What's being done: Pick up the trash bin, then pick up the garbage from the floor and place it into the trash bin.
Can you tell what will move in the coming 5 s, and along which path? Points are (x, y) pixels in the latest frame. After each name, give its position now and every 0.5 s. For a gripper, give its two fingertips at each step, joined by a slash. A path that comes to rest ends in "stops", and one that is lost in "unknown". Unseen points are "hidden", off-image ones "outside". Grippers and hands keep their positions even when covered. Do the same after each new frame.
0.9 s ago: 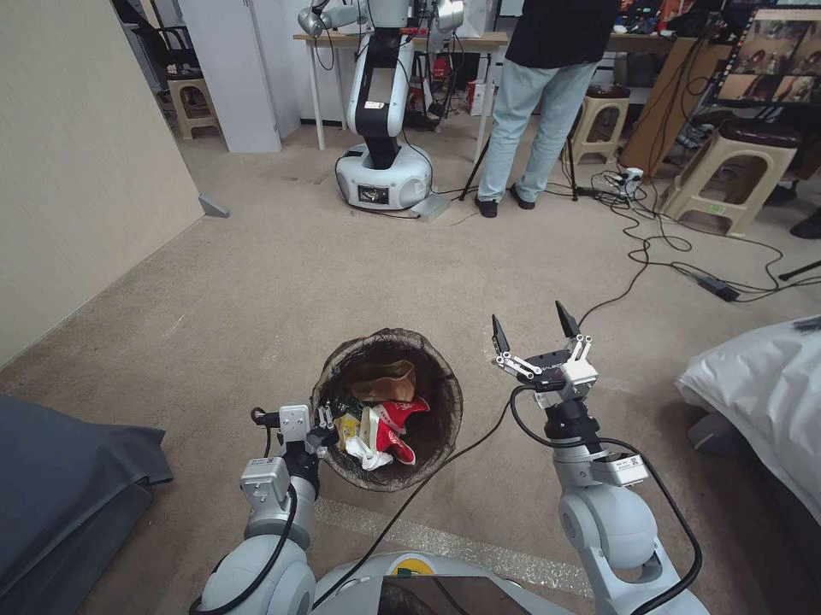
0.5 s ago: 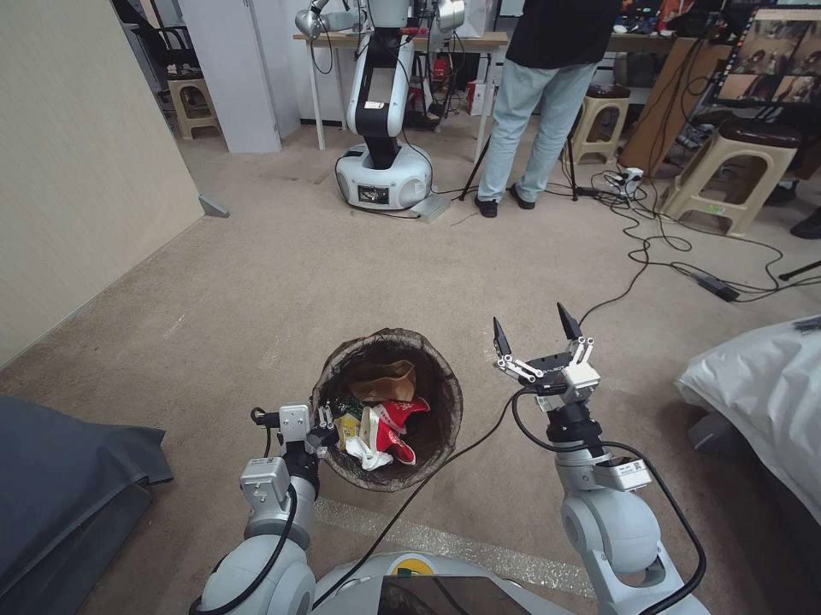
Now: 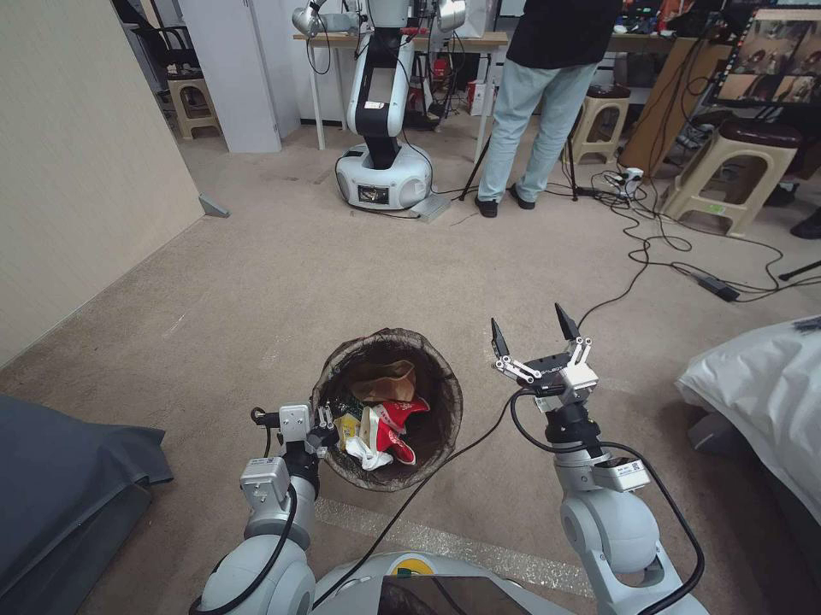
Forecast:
trash bin with dark liner: (387, 410) (366, 418) (368, 425) (373, 436) (374, 446) (368, 450) (363, 452) stops
robot's left gripper: (327, 387)/(329, 387) (307, 398)/(308, 398) (310, 405)/(311, 405) (320, 429)/(320, 429) (322, 437)/(322, 437) (313, 440)/(334, 431) (300, 441)/(344, 423) (283, 424)/(331, 407) (267, 374)/(325, 370) (286, 356)/(345, 364) (284, 356)/(344, 363)
robot's right gripper: (557, 308)/(497, 322) (555, 309)/(495, 323) (555, 309)/(495, 323) (557, 310)/(496, 325) (555, 312)/(494, 328) (551, 316)/(491, 333) (547, 317)/(487, 335) (544, 319)/(485, 335) (552, 324)/(493, 335) (559, 347)/(499, 349) (560, 346)/(499, 349)

